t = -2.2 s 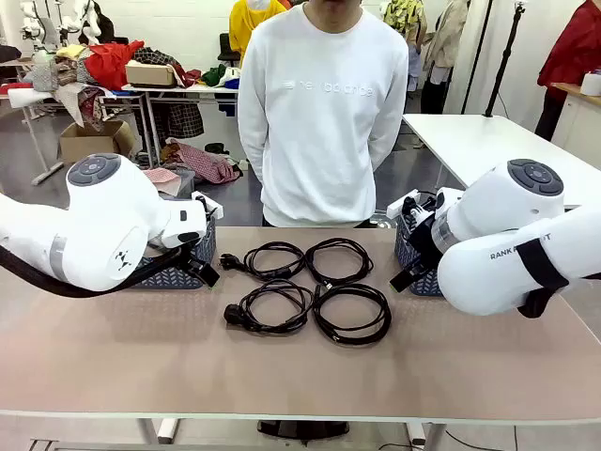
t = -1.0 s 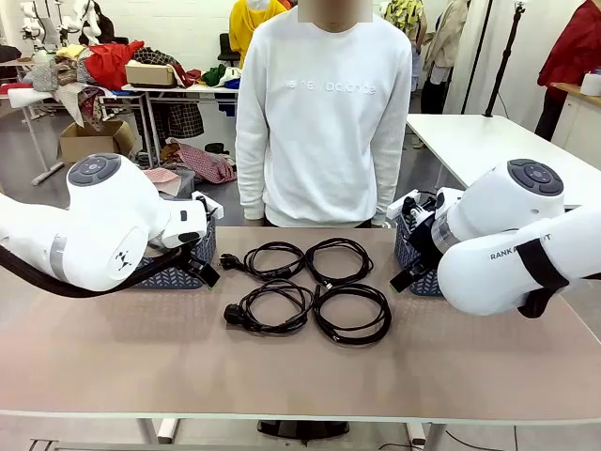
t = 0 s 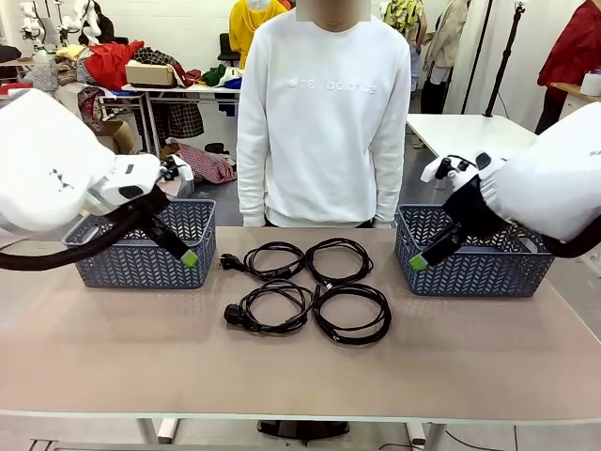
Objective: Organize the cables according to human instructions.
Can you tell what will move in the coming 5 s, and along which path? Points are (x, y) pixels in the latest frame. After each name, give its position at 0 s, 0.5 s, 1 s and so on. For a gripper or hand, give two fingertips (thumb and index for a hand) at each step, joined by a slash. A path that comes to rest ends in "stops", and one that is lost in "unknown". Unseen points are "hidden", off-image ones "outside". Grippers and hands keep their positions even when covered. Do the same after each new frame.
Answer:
hand on the left: (262, 236)/(256, 247) (262, 236)/(256, 247) (261, 236)/(256, 247) (259, 221)/(253, 231) (256, 201)/(249, 212) (240, 180)/(231, 190) (189, 178)/(176, 188) (181, 203)/(164, 212) (180, 204)/(164, 213) (177, 204)/(162, 216) (175, 206)/(159, 224)
robot's left gripper: (192, 260)/(173, 241) (182, 240)/(165, 224) (183, 234)/(166, 218) (181, 234)/(164, 217) (182, 234)/(165, 218) (182, 234)/(165, 218) (182, 234)/(165, 218) (182, 234)/(165, 218) (182, 234)/(165, 218) (199, 256)/(190, 234) (241, 287)/(242, 261)
robot's right gripper: (434, 245)/(415, 265) (442, 240)/(429, 256) (450, 239)/(439, 253) stops

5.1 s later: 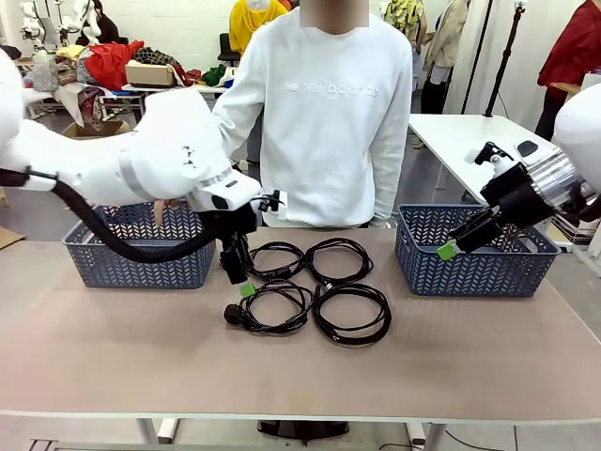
coiled black power cord with plug: (271, 307) (271, 307) (271, 307) (271, 307) (271, 307) (271, 307) (271, 307) (271, 307) (271, 307) (271, 303) (255, 258)
hand on the left: (175, 206)/(159, 225) (176, 207)/(161, 226) (177, 206)/(161, 224) (177, 206)/(161, 222) (177, 205)/(161, 220) (177, 205)/(161, 220) (177, 205)/(161, 220) (178, 205)/(162, 220) (180, 204)/(165, 219) (201, 177)/(188, 194) (241, 198)/(232, 211)
hand on the right: (370, 236)/(375, 247) (370, 236)/(375, 247) (365, 231)/(369, 242) (360, 227)/(364, 237) (363, 230)/(367, 241) (365, 233)/(370, 245) stops
robot's left gripper: (248, 291)/(249, 265) (259, 307)/(263, 279) (260, 308)/(264, 279) (261, 313)/(267, 283) (261, 330)/(269, 299) (264, 341)/(272, 310) (266, 344)/(273, 315) (267, 340)/(271, 325) (271, 333)/(271, 332) (270, 330)/(271, 325) (262, 279)/(264, 274)

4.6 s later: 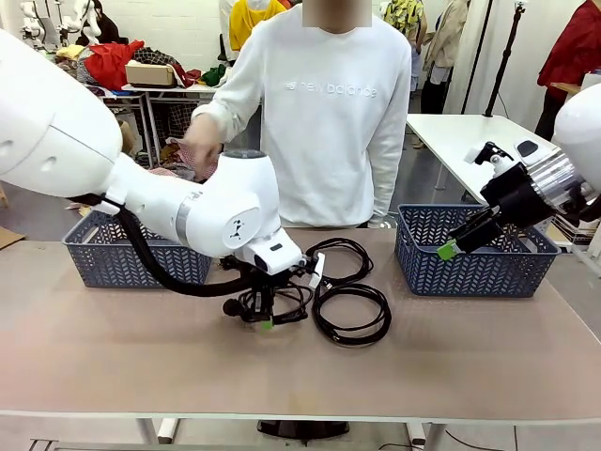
coiled black power cord with plug: (270, 302) (252, 247) (238, 219) (228, 210) (223, 207) (189, 198) (164, 202) (158, 206) (154, 236) (154, 257) (154, 257)
hand on the left: (210, 163)/(198, 181) (249, 206)/(240, 219) (263, 226)/(257, 236) (262, 229)/(256, 241) stops
robot's left gripper: (270, 325)/(271, 319) (258, 267)/(259, 262) (230, 230)/(231, 226) (229, 224)/(229, 220) (227, 225)/(227, 221) (190, 215)/(191, 211) (166, 218)/(167, 214) (160, 223)/(161, 218) (158, 227)/(160, 219) (156, 227)/(159, 209) (154, 229)/(158, 204)

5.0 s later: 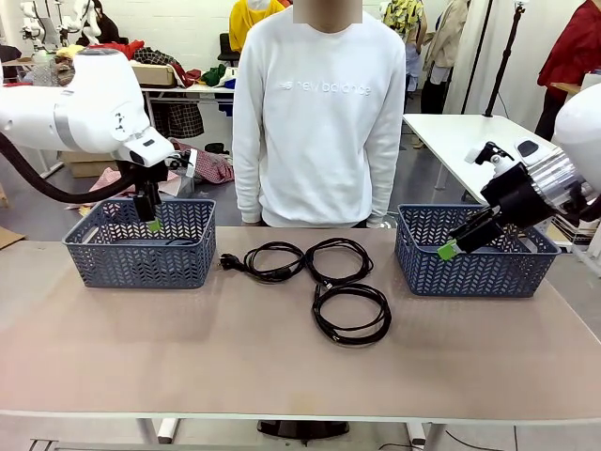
hand on the left: (260, 233)/(254, 244) (260, 234)/(254, 245) (260, 234)/(254, 245) (260, 233)/(254, 245) (261, 232)/(255, 243) (262, 231)/(256, 242) (260, 233)/(254, 244) (257, 234)/(251, 245) (252, 232)/(245, 243) stops
hand on the right: (366, 236)/(371, 247) (366, 236)/(371, 247) (366, 236)/(371, 247) (366, 236)/(371, 247) (367, 235)/(371, 247) (367, 235)/(372, 246) (366, 234)/(370, 245) (375, 206)/(384, 214) (431, 183)/(455, 201) (428, 188)/(447, 210) (427, 187)/(445, 210)
robot's left gripper: (154, 229)/(158, 204) (156, 229)/(159, 205) (158, 230)/(161, 206) (193, 231)/(192, 206) (221, 255)/(217, 230) (221, 278)/(217, 252) stops

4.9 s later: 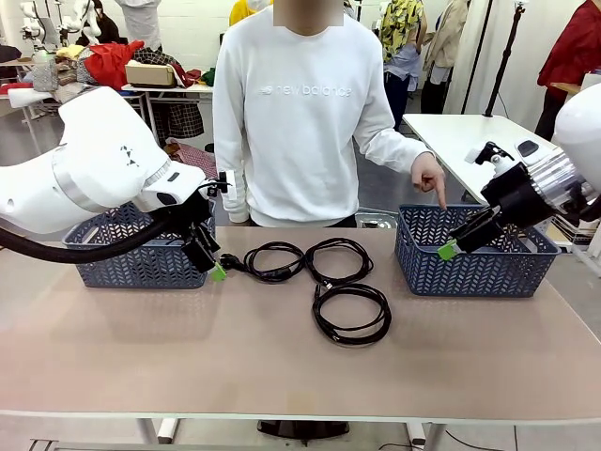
hand on the left: (249, 232)/(242, 243) (257, 232)/(251, 243) (260, 232)/(254, 243) (263, 232)/(257, 243) stops
hand on the right: (425, 188)/(444, 210) (431, 184)/(450, 207) outside outside outside outside (438, 183)/(456, 205) stops
robot's right gripper: (453, 241)/(441, 255) (433, 251)/(415, 262) (395, 263)/(370, 272) (375, 274)/(347, 288) (374, 275)/(346, 289) (370, 282)/(339, 294) (362, 287)/(324, 298) (344, 300)/(306, 309) (337, 307)/(300, 316) (337, 313)/(299, 321) (337, 316)/(301, 324)

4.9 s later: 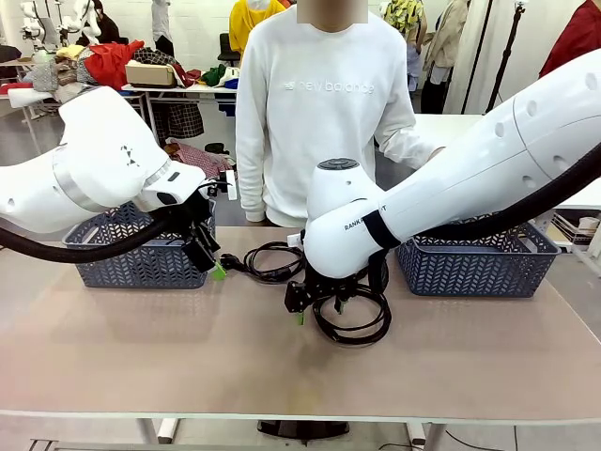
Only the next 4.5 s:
coiled black cable: (352, 314) (353, 314) (353, 314) (348, 313) (348, 304) (369, 274) (406, 236) (426, 222) (428, 220) (449, 215)
robot's right gripper: (337, 315)/(300, 323) (330, 321)/(306, 326) (323, 320)/(315, 321) (318, 321)/(313, 322) (320, 320)/(315, 322) (344, 295)/(340, 298) (402, 258)/(400, 261) (430, 242)/(430, 245) (425, 245)/(425, 248) (446, 240)/(446, 243)

